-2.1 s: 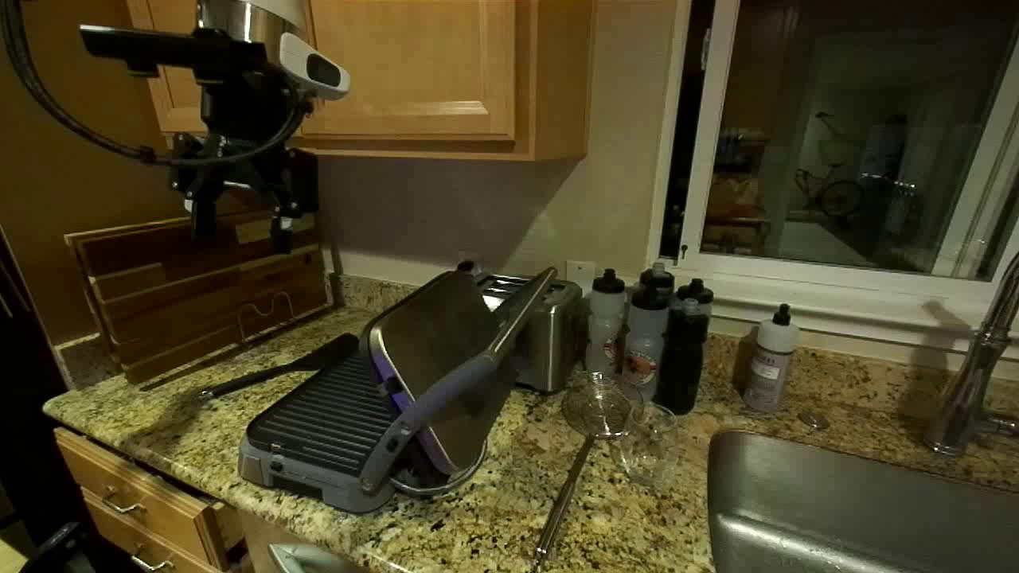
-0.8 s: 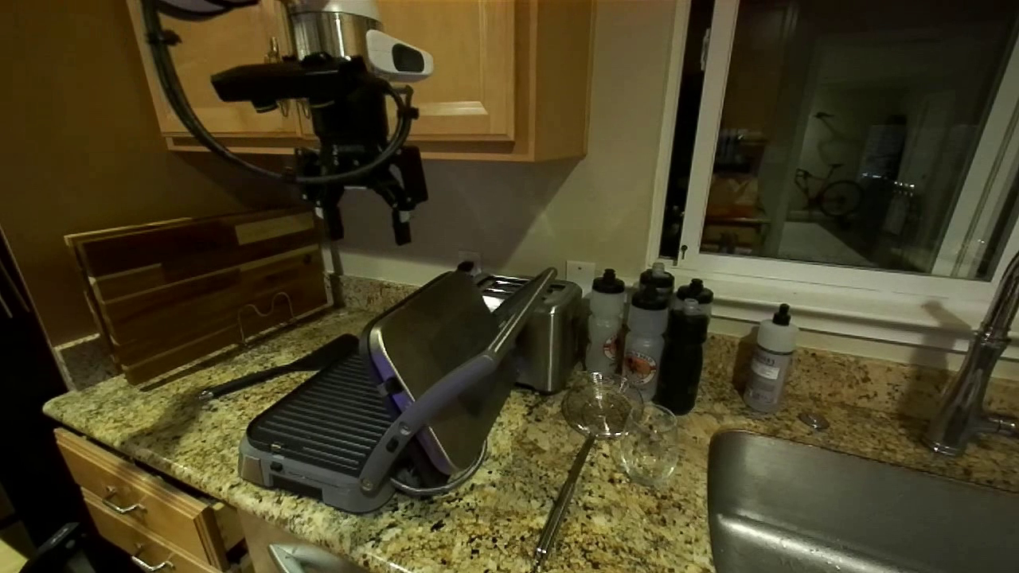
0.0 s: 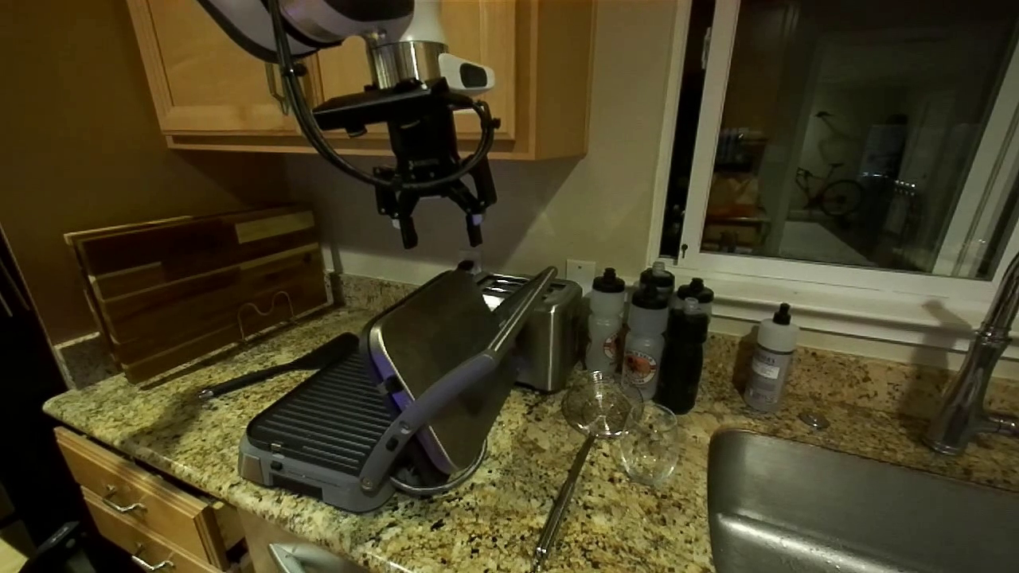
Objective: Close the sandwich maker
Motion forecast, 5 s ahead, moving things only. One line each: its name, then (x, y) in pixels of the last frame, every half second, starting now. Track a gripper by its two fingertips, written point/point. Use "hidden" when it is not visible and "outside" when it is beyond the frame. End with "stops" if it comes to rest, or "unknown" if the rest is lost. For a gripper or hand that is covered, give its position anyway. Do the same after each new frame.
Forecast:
gripper: (475, 246)/(415, 249) (480, 252)/(420, 253) (525, 271)/(466, 270) (537, 292)/(482, 285) (556, 318)/(499, 311) (557, 336)/(510, 331) (541, 346)/(523, 344) (533, 343)/(528, 342) (529, 329)/(524, 329) (508, 310)/(503, 309) (469, 292)/(464, 292)

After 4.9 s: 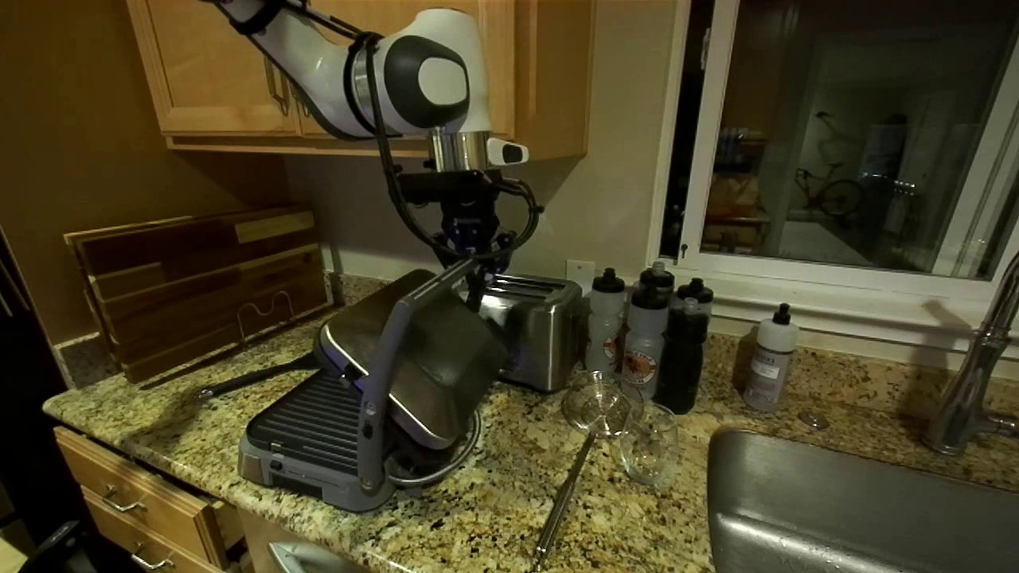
silver sandwich maker: (380, 392) (372, 392) (366, 392) (359, 396) (353, 400) (351, 404) stops
gripper: (481, 296)/(476, 295) (444, 284)/(439, 284) (412, 282)/(407, 282) (379, 289)/(374, 289) (355, 305)/(350, 305) (351, 319)/(346, 319) (354, 325)/(350, 325) (353, 338)/(349, 337) (356, 336)/(351, 336) (372, 336)/(346, 334) (383, 326)/(340, 325)

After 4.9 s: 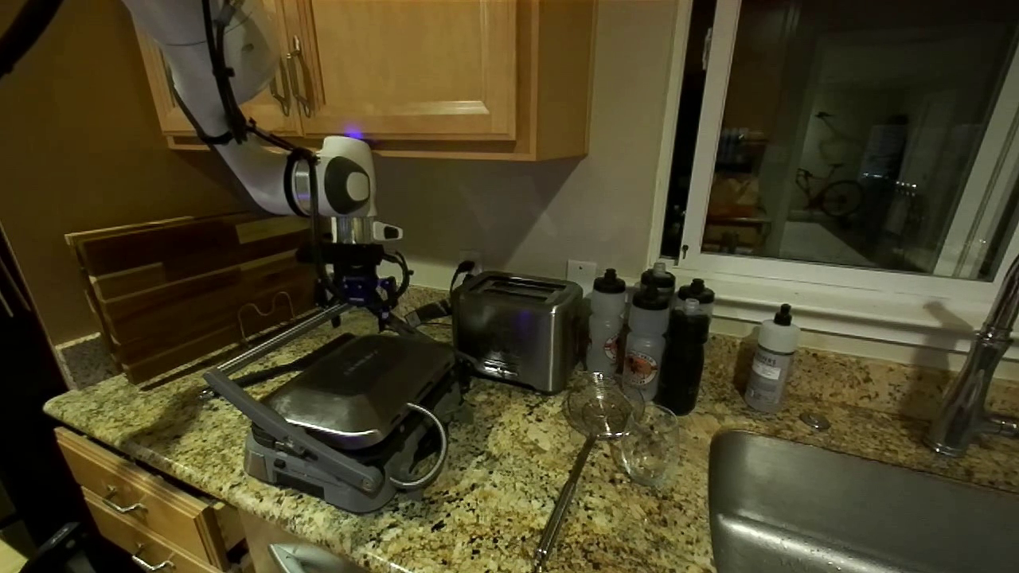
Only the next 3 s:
gripper: (382, 329)/(341, 328) (381, 325)/(336, 325) (366, 306)/(321, 307) (341, 282)/(293, 284) (373, 268)/(324, 276) (415, 239)/(366, 246) (443, 219)/(393, 224)

